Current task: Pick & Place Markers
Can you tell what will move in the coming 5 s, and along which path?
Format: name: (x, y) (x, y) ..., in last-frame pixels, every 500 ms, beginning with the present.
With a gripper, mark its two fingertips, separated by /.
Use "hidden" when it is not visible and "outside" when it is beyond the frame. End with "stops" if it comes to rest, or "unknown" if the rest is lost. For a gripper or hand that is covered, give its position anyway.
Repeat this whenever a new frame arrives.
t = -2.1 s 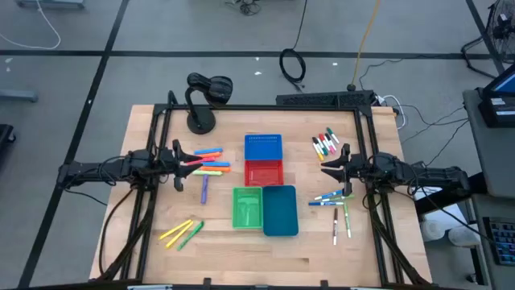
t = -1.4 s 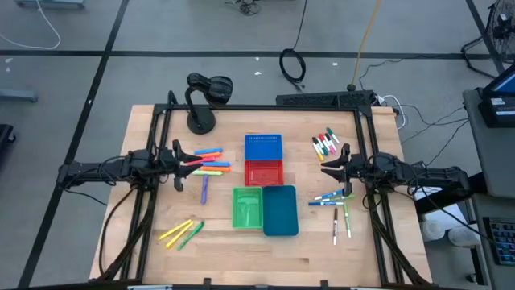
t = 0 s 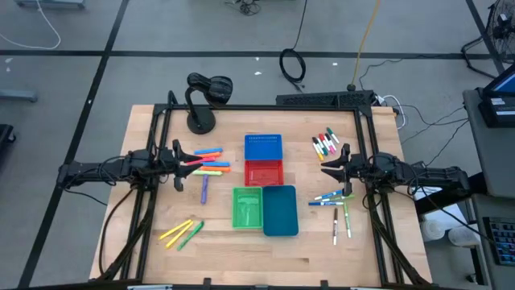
robot's right gripper: (320, 171)/(320, 167) (320, 171)/(320, 167) (320, 171)/(320, 167) (320, 171)/(320, 167) (320, 171)/(320, 167) (324, 160)/(324, 157) (322, 138)/(330, 132) (327, 133)/(336, 130) (332, 133)/(341, 130) (331, 135)/(339, 131) (331, 138)/(339, 134)

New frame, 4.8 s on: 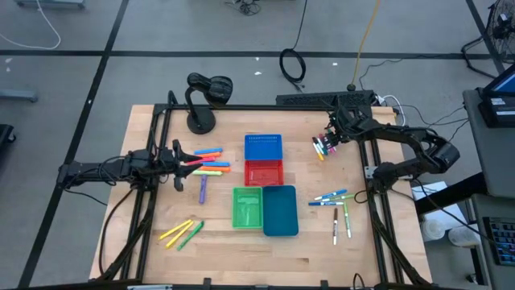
white marker with green cap: (332, 135) (332, 135) (332, 135) (332, 135) (323, 125) (309, 142) (295, 165) (282, 183) (278, 187) (277, 195) (277, 194)
robot's left gripper: (202, 159)/(203, 164) (202, 159)/(203, 164) (202, 159)/(203, 164) (202, 159)/(203, 164) (202, 159)/(203, 164) (202, 159)/(203, 164) (202, 158)/(203, 163) (198, 175)/(197, 181) (231, 174)/(230, 180) (268, 189)/(267, 195) (268, 193)/(267, 199)
robot's right gripper: (331, 136)/(339, 133) (332, 138)/(339, 135) (335, 138)/(338, 137) (336, 138)/(337, 137) (327, 126)/(328, 125) (301, 150)/(301, 149) (288, 181)/(288, 180) (282, 184)/(282, 183) (281, 187)/(281, 186) (281, 200)/(280, 198) (280, 195)/(280, 194)

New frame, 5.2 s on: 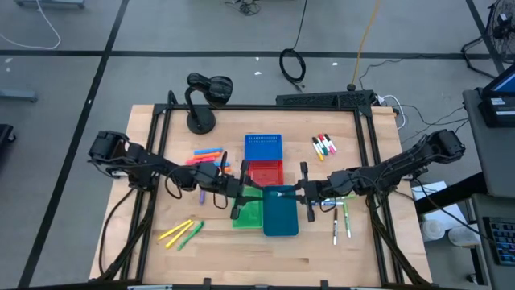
white marker with green cap: (278, 193) (278, 193) (278, 195) (276, 197) (269, 199) (246, 208) (243, 216) (247, 215) (251, 214) stops
robot's left gripper: (268, 191)/(267, 198) (274, 187)/(272, 201) (286, 188)/(284, 203) (284, 200)/(283, 201) (272, 197)/(271, 199) (249, 195)/(250, 197) (248, 200)/(250, 209) (256, 200)/(256, 211) (266, 188)/(264, 201) (265, 183)/(264, 196) (265, 184)/(264, 197)
robot's right gripper: (280, 195)/(280, 194) (280, 195)/(280, 194) (280, 196)/(280, 195) (281, 198)/(280, 197) (281, 188)/(282, 183) (286, 186)/(287, 178) (292, 182)/(293, 173) (309, 151)/(314, 146) (315, 141)/(320, 138) (311, 151)/(316, 147) (315, 152)/(320, 148)

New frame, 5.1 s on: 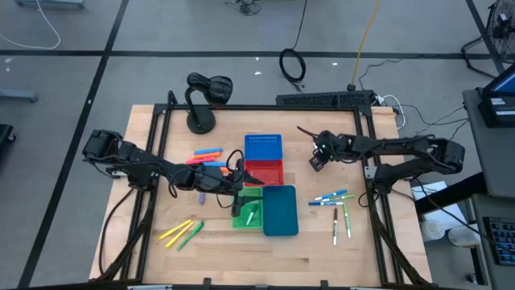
robot's right gripper: (316, 153)/(321, 149) (317, 157)/(322, 153) (317, 152)/(322, 148) (315, 154)/(319, 149) (314, 159)/(316, 153) (313, 162)/(315, 158) (314, 155)/(316, 150) (316, 155)/(319, 148) (316, 161)/(319, 155) (322, 161)/(324, 158) (316, 158)/(316, 157)

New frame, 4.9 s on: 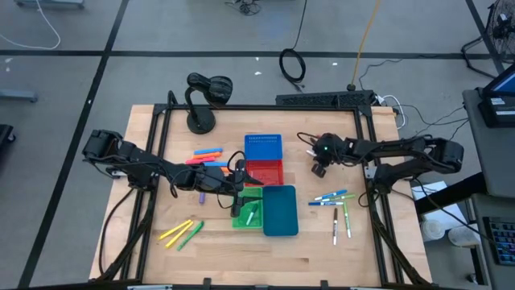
white marker with yellow cap: (315, 155) (303, 160) (295, 184) (296, 194) (295, 193) (289, 197) (272, 206) (256, 216) (245, 202) stops
robot's left gripper: (264, 185)/(263, 197) (264, 185)/(263, 197) (267, 180)/(267, 192) (279, 179)/(278, 192) (293, 191)/(291, 205) (293, 192)/(292, 204) (293, 192)/(293, 193) (268, 218)/(268, 219) (255, 202)/(255, 203) (253, 198)/(255, 203) (252, 199)/(251, 206)
robot's right gripper: (320, 159)/(321, 158) (301, 160)/(302, 159) (292, 185)/(292, 184) (290, 194)/(290, 193) (290, 195)/(290, 193) (290, 194)/(290, 193) (289, 190)/(289, 187) (290, 182)/(291, 174) (298, 176)/(299, 167) (303, 169)/(305, 161) (310, 152)/(314, 145)

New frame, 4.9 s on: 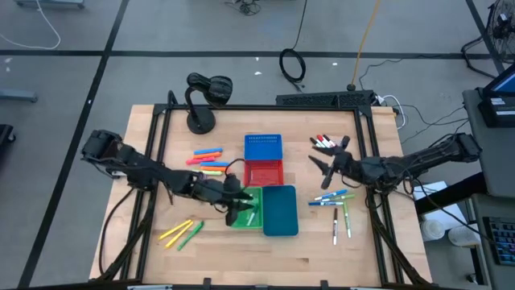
white marker with black cap: (317, 145) hidden hidden hidden hidden (312, 152) (303, 165) (294, 179) (289, 188) (290, 191) (291, 193)
robot's left gripper: (253, 200)/(254, 207) (240, 172)/(240, 181) (235, 162)/(236, 169) (235, 162)/(236, 169) (235, 162)/(236, 169) (235, 162)/(236, 169) (235, 162)/(236, 169) (235, 162)/(236, 169) (239, 181)/(238, 189) (265, 179)/(264, 191) (285, 185)/(283, 200)
robot's right gripper: (310, 154)/(313, 147) (316, 139)/(321, 134) (312, 144)/(316, 139) (314, 148)/(318, 144) (317, 151)/(320, 148) (319, 148)/(319, 148) (301, 147)/(301, 147) (288, 168)/(288, 167) (287, 188)/(287, 187) (286, 194)/(286, 193) (286, 193)/(286, 192)

